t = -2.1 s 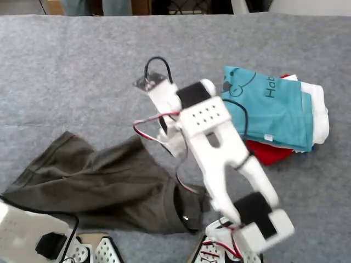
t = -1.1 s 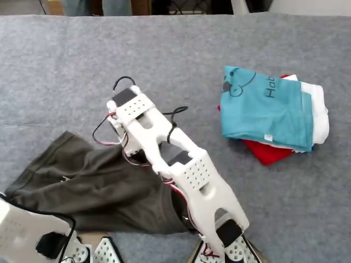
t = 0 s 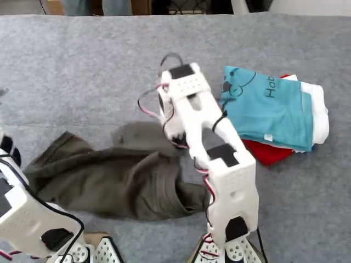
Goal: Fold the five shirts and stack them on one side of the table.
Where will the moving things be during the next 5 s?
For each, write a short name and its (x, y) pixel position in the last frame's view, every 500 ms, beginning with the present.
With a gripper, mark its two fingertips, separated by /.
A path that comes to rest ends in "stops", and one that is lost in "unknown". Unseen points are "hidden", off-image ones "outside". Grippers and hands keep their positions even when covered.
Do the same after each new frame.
dark olive printed T-shirt: (116, 176) (110, 185) (110, 182) (110, 182) (110, 183) (110, 185) stops
left gripper: (23, 175)/(26, 173) (9, 196)/(12, 193) stops
right gripper: (175, 140)/(179, 139) (174, 170)/(179, 167) (172, 153)/(183, 149) (160, 145)/(173, 139) (164, 167)/(175, 162) (172, 179)/(182, 174) (163, 166)/(174, 161) (165, 171)/(174, 166) (161, 173)/(172, 167) (157, 164)/(169, 158) (154, 159)/(165, 153)

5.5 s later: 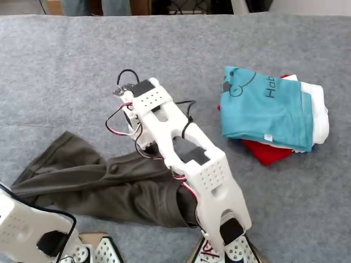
dark olive printed T-shirt: (110, 186) (110, 185) (110, 185) (111, 165) (115, 118) (134, 96) (131, 130) (95, 112) (88, 99) (90, 118) (91, 132)
left gripper: (7, 197)/(10, 194) (8, 196)/(11, 193) (9, 195)/(12, 193) (10, 195)/(13, 192) outside outside outside outside outside (13, 115)/(16, 113) (7, 134)/(11, 132)
right gripper: (151, 153)/(161, 148) (151, 152)/(159, 148) (151, 150)/(157, 147) (161, 122)/(166, 120) (186, 56)/(193, 53) (206, 3)/(214, 0) outside outside (147, 5)/(151, 4) (141, 42)/(145, 41) (135, 84)/(139, 82)

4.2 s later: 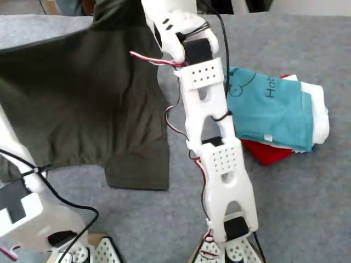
dark olive printed T-shirt: (88, 100) (92, 130) (91, 133) (91, 135) (92, 136) (92, 137) (92, 138) (92, 138) (92, 138) (94, 135) (96, 133)
left gripper: outside (13, 115)/(16, 113) (4, 147)/(7, 145) (12, 160)/(15, 158) (11, 171)/(14, 168) (13, 174)/(17, 172) (16, 176)/(20, 174) (10, 180)/(22, 174) outside outside outside
right gripper: (147, 5)/(151, 4) (137, 67)/(141, 65) (134, 95)/(138, 93) (132, 129)/(135, 126) (146, 161)/(150, 159) (157, 173)/(160, 171) (160, 178)/(164, 175) (159, 179)/(168, 172) (163, 152)/(174, 144) (162, 134)/(173, 127) (160, 115)/(171, 111)

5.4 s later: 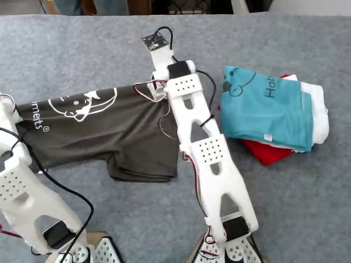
left gripper: (16, 127)/(26, 122) (11, 128)/(21, 123) (14, 144)/(25, 137) (18, 170)/(31, 163) (16, 177)/(28, 171) (14, 170)/(25, 165) (27, 170)/(39, 164) (28, 171)/(40, 165) (21, 162)/(33, 155) (18, 148)/(30, 142) (17, 133)/(28, 126)
right gripper: (159, 101)/(169, 98) (161, 102)/(172, 98) (147, 97)/(158, 92) (153, 99)/(164, 94) (161, 97)/(172, 93) (165, 96)/(176, 93) (165, 93)/(176, 89) (156, 87)/(168, 82) (147, 84)/(159, 79) (149, 88)/(161, 83) (158, 96)/(169, 92)

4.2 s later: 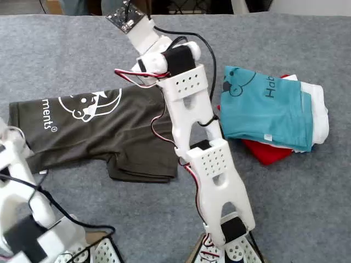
left gripper: (19, 158)/(31, 151) (18, 142)/(29, 136) (17, 126)/(28, 120) (12, 115)/(21, 110) (2, 113)/(10, 108) outside outside outside outside outside outside
right gripper: (143, 83)/(155, 77) (152, 92)/(164, 87) (162, 100)/(173, 96) (167, 101)/(178, 98) (160, 103)/(171, 98) (137, 143)/(144, 131) (136, 156)/(141, 143) (135, 169)/(139, 156) (133, 177)/(136, 164) (132, 180)/(135, 167) (132, 186)/(135, 173)

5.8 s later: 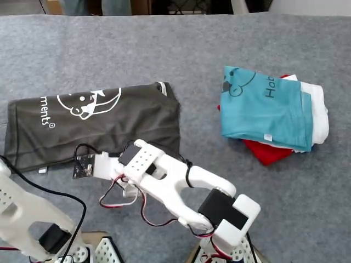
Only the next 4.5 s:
dark olive printed T-shirt: (101, 129) (101, 131) (97, 128) (95, 127) (93, 126) stops
right gripper: (133, 187)/(134, 182) (133, 184)/(134, 180) (126, 154)/(128, 150) (127, 140)/(129, 134) (128, 127)/(130, 118) (127, 117)/(131, 105) (127, 121)/(132, 109) (141, 127)/(148, 116) (160, 114)/(168, 105) (172, 125)/(182, 117)

